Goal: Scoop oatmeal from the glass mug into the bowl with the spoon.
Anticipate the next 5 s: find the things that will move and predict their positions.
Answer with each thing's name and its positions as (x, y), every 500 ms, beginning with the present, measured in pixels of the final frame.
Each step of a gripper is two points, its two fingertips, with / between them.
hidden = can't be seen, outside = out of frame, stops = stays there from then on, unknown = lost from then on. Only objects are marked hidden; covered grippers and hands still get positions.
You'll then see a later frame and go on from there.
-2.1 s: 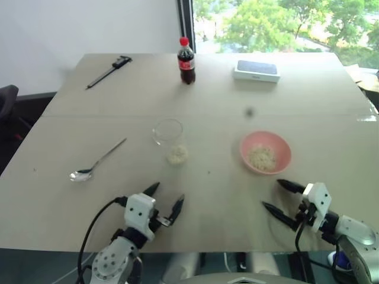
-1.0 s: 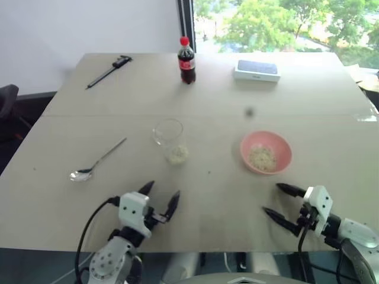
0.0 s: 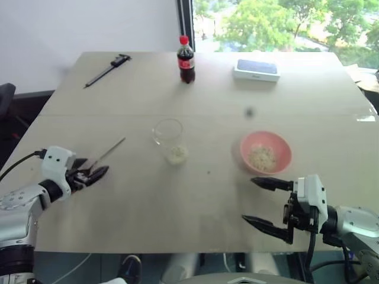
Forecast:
metal spoon: (97, 161) (109, 122) (123, 74) (153, 50) (179, 59) (192, 64) (210, 59) (232, 51) (240, 51) (241, 53) (217, 73)
glass mug: (171, 142) (169, 142) (167, 142) (163, 143) (157, 143) (155, 143) (156, 143) (158, 142) (158, 142) (159, 141) (170, 134)
left gripper: (88, 159)/(109, 166) (105, 124)/(115, 129) (118, 80)/(125, 84) (146, 57)/(150, 60) (168, 64)/(171, 68) (169, 60)/(179, 72) (143, 72)/(163, 92) (116, 128)/(135, 137) (128, 130)/(144, 138) (140, 124)/(150, 131) (155, 116)/(158, 120)
right gripper: (250, 179)/(241, 215) (246, 143)/(233, 173) (241, 98)/(223, 120) (232, 59)/(212, 71) (216, 45)/(206, 47) (209, 37)/(204, 35) (229, 34)/(225, 32) (253, 27)/(249, 25) (261, 28)/(257, 26) (262, 29)/(258, 27) (233, 46)/(229, 46)

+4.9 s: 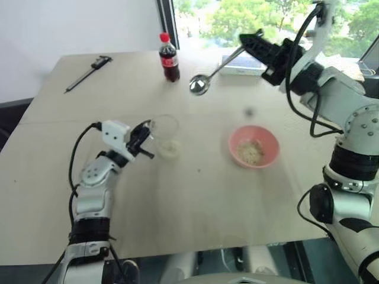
metal spoon: (225, 63) (201, 99) (200, 116) (205, 124) (214, 114) (230, 104) (238, 99) (241, 106) (243, 108) (253, 107) (274, 111)
glass mug: (165, 137) (184, 126) (193, 124) (197, 128) (201, 128) (204, 125) (205, 124) stops
left gripper: (150, 120)/(152, 124) (171, 107)/(173, 112) (183, 106)/(185, 110) (190, 106)/(192, 109) (190, 105)/(193, 108) (190, 104)/(193, 107) (191, 104)/(194, 107) (191, 105)/(194, 108) stops
right gripper: (243, 37)/(239, 35) (209, 74)/(205, 76) (201, 97)/(198, 101) (210, 106)/(207, 109) (228, 92)/(224, 94) (244, 84)/(241, 86) (258, 80)/(254, 81) (264, 92)/(261, 95) (265, 96)/(262, 99) (277, 95)/(275, 98) (300, 99)/(297, 104)

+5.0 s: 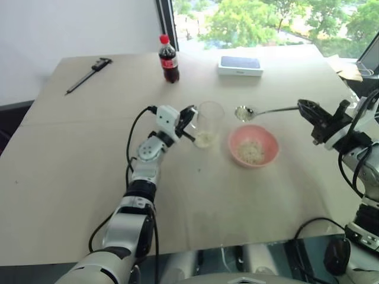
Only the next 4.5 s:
metal spoon: (274, 111) (288, 132) (277, 128) (261, 114) (227, 83) (207, 120) (204, 131) stops
glass mug: (207, 124) (201, 123) (197, 124) (194, 128) (196, 131) (197, 130) (197, 133) (201, 134) stops
left gripper: (194, 105)/(197, 108) (186, 105)/(189, 108) (181, 107)/(184, 110) (178, 111)/(181, 114) (179, 114)/(183, 117) (180, 113)/(184, 116) (175, 108)/(192, 117) (168, 116)/(189, 127) (157, 142)/(177, 154) (137, 171)/(160, 185)
right gripper: (300, 99)/(297, 104) (313, 118)/(310, 120) (289, 109)/(285, 111) (273, 93)/(269, 96) (248, 59)/(243, 60) (217, 95)/(213, 96) (233, 79)/(223, 81) (240, 78)/(230, 79) (296, 121)/(282, 123) (322, 161)/(307, 172)

